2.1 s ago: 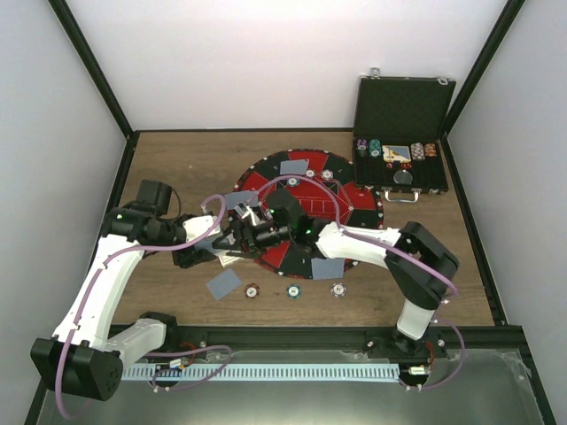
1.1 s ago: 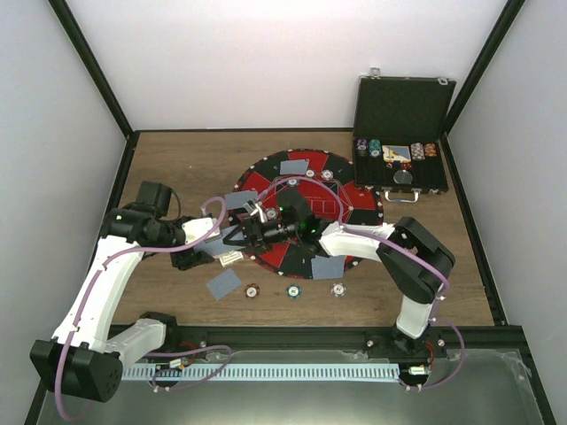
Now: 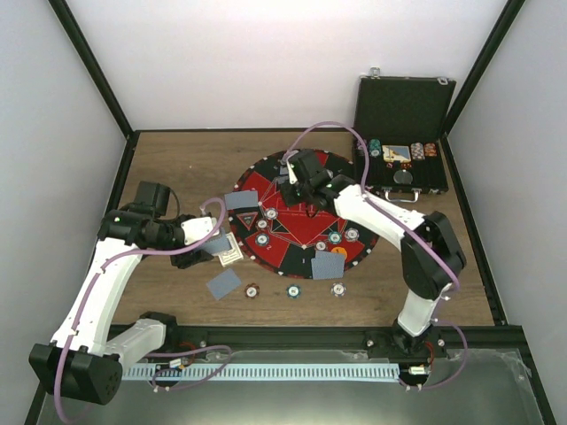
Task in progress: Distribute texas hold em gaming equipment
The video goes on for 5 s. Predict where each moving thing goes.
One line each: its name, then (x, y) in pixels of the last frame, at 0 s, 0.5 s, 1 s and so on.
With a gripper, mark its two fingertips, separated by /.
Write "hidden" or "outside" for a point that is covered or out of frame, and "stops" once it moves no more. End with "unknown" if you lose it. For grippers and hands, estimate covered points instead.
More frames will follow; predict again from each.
blue-backed face card: (283, 180) hidden hidden hidden (288, 213) (288, 213) (288, 213) (288, 213) hidden hidden (288, 213)
robot's right gripper: (286, 188)/(286, 188) (290, 192)/(290, 192) (284, 215)/(292, 198) (285, 218)/(305, 192) (271, 186)/(294, 184) (234, 232)/(251, 236) (215, 237)/(228, 243) (200, 245)/(213, 250) (217, 239)/(223, 243) (206, 241)/(217, 246) (210, 244)/(219, 248)

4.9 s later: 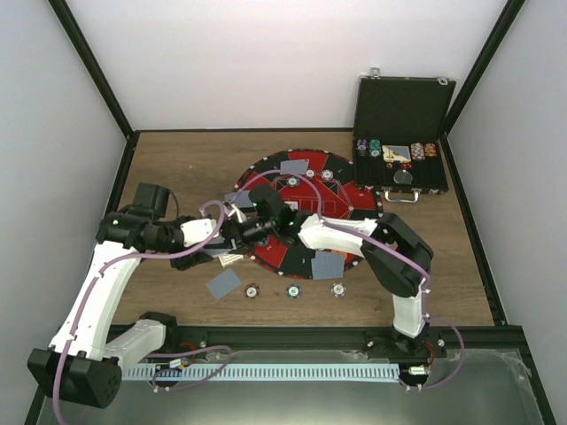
blue-backed black-suit card: (214, 243) (227, 236) (234, 236) (268, 187) hidden hidden hidden (300, 220) (299, 216) stops
robot's right gripper: (206, 245)/(216, 249) (221, 237)/(228, 241) (230, 233)/(230, 233) (261, 183)/(261, 183) (303, 195)/(303, 195) (290, 219)/(298, 206) (290, 231)/(308, 211) (280, 214)/(301, 205) (289, 238)/(307, 235) (285, 233)/(301, 231) (280, 228)/(296, 226)

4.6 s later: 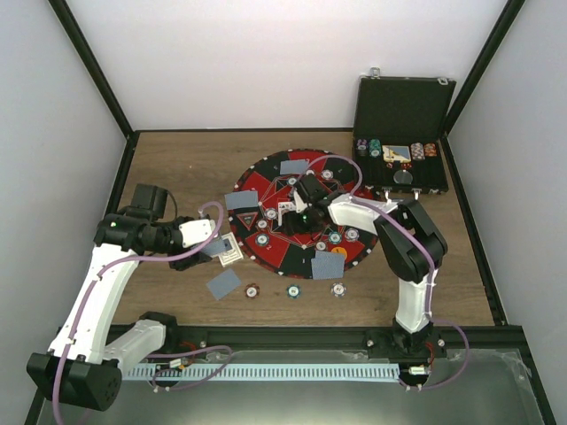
blue-backed red-suit card: (211, 245) (211, 245) (211, 245) (211, 245) (211, 245) (212, 244) (212, 244) (218, 241) (226, 237) (229, 235) (250, 213)
robot's right gripper: (282, 230)/(299, 228) (276, 226)/(296, 225) (225, 234)/(244, 233) (210, 244)/(227, 247) (201, 243)/(214, 248) (216, 238)/(226, 243) (200, 242)/(211, 246) (214, 241)/(222, 246) (220, 238)/(225, 240) (228, 235)/(230, 236) (249, 219)/(249, 219)

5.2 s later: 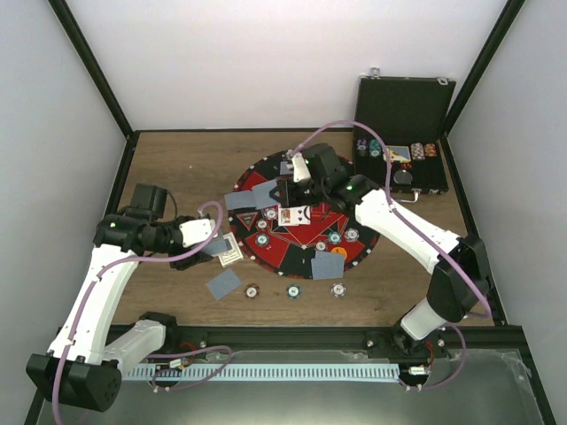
blue-backed red-suit card: (268, 193) (280, 200) (293, 207) (305, 213) (307, 213) (309, 211) (309, 209) hidden (309, 208) stops
robot's right gripper: (272, 195)/(272, 195) (315, 196)/(315, 196) (306, 221)/(310, 214) (309, 234)/(325, 212) (296, 226)/(311, 222) (304, 236)/(310, 237) (307, 224)/(312, 224) (295, 213)/(310, 214) (235, 239)/(250, 242) (213, 250)/(226, 255) (200, 248)/(212, 253)

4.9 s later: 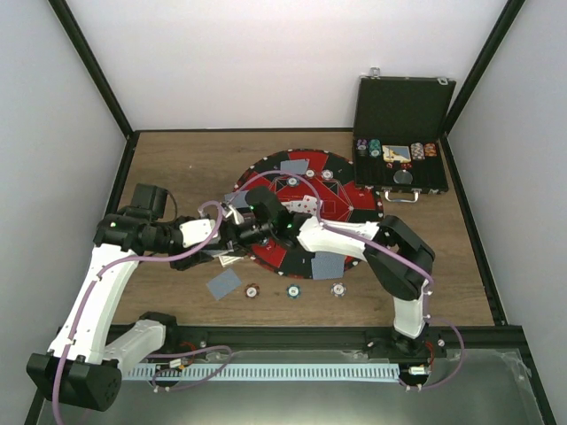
blue-backed playing card: (212, 244) (221, 239) (224, 238) (241, 222) (279, 205) (327, 195) (330, 195) stops
robot's right gripper: (199, 248)/(212, 253) (216, 240)/(224, 244) (224, 234)/(228, 236) (231, 234)/(231, 234) (292, 193)/(292, 193) (335, 196)/(335, 196) (337, 193)/(337, 193) (339, 186)/(352, 193) (261, 189)/(279, 195) (217, 230)/(232, 233) (201, 246)/(215, 250)

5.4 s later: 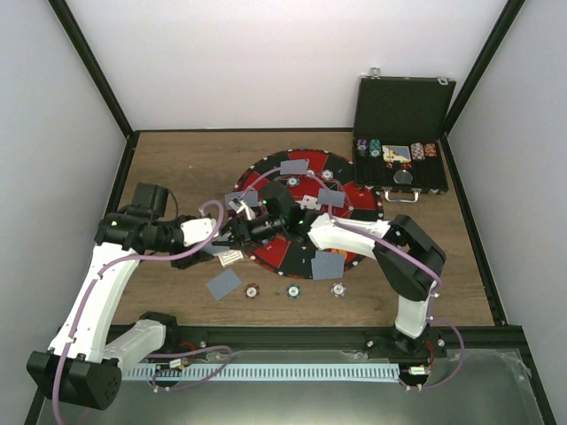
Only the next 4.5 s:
deck of blue-backed cards: (213, 243) (213, 243) (209, 249) (201, 259) (199, 265) (197, 270) stops
blue-backed playing card: (214, 242) (230, 236) (273, 217) (327, 195) (329, 203) (330, 210) stops
robot's left gripper: (208, 235)/(212, 257) (206, 235)/(211, 256) (206, 240)/(210, 260) (192, 255)/(198, 272) (193, 262)/(198, 279) (192, 255)/(200, 283) (183, 198)/(206, 219) (171, 203)/(200, 207) (162, 194)/(193, 195) (161, 194)/(192, 195)
robot's right gripper: (215, 241)/(223, 245) (229, 235)/(229, 235) (266, 214)/(266, 214) (334, 195)/(334, 195) (334, 206)/(335, 207) (333, 198)/(352, 209) (365, 171)/(394, 183) (390, 192)/(422, 204) (377, 200)/(409, 204) (376, 196)/(407, 199)

